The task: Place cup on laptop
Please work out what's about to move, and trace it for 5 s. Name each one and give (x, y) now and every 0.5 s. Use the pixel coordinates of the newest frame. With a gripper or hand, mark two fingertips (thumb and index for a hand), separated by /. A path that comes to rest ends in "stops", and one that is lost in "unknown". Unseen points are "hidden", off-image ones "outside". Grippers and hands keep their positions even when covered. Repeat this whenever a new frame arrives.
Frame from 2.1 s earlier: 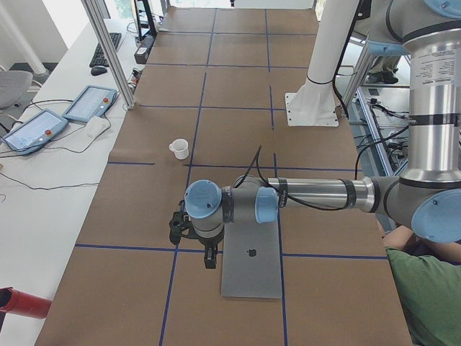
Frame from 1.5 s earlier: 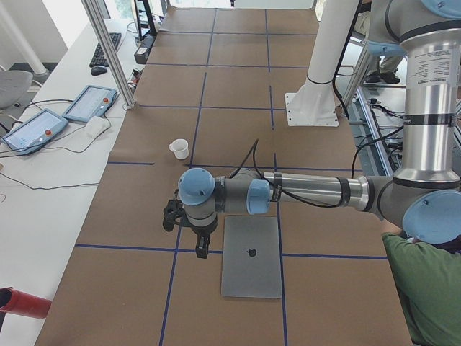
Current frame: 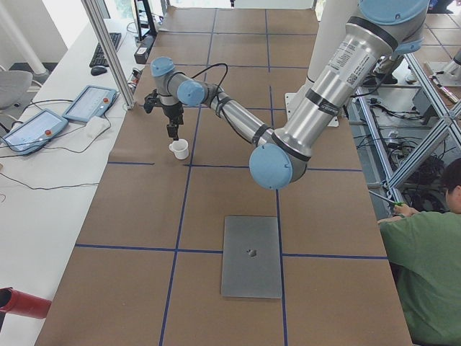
white cup: (179, 149) (179, 149) (179, 149) (179, 149) (179, 148) (178, 146) (177, 145) (175, 140) (199, 166) (226, 196) (236, 214)
robot gripper: (174, 140)/(176, 138) (160, 140)/(163, 138) (162, 145)/(164, 142) (165, 150)/(166, 147) (166, 152)/(168, 149) (166, 150)/(167, 148) (166, 148)/(167, 146) (164, 144)/(165, 142) (186, 170)/(187, 169) (211, 201)/(212, 199) (221, 221)/(222, 219)
human hand on the left: (396, 214)/(392, 213) (395, 208)/(390, 209) (396, 207)/(391, 208) (397, 206)/(392, 207) (398, 205)/(393, 207) (398, 205)/(393, 206) (398, 205)/(393, 206) (398, 205)/(393, 206) outside outside outside

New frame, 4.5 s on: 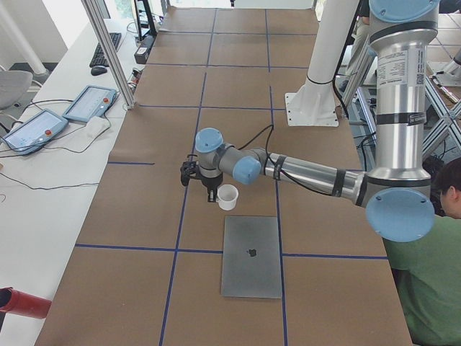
white cup: (227, 197) (236, 215) (245, 233) (252, 246) stops
robot gripper: (212, 202)/(212, 200) (222, 221)/(222, 220) (231, 241)/(232, 239) (238, 256)/(239, 253) (234, 259)/(235, 254) (217, 255)/(218, 250) (200, 251)/(202, 246) (199, 257)/(201, 251) (202, 263)/(204, 258) stops

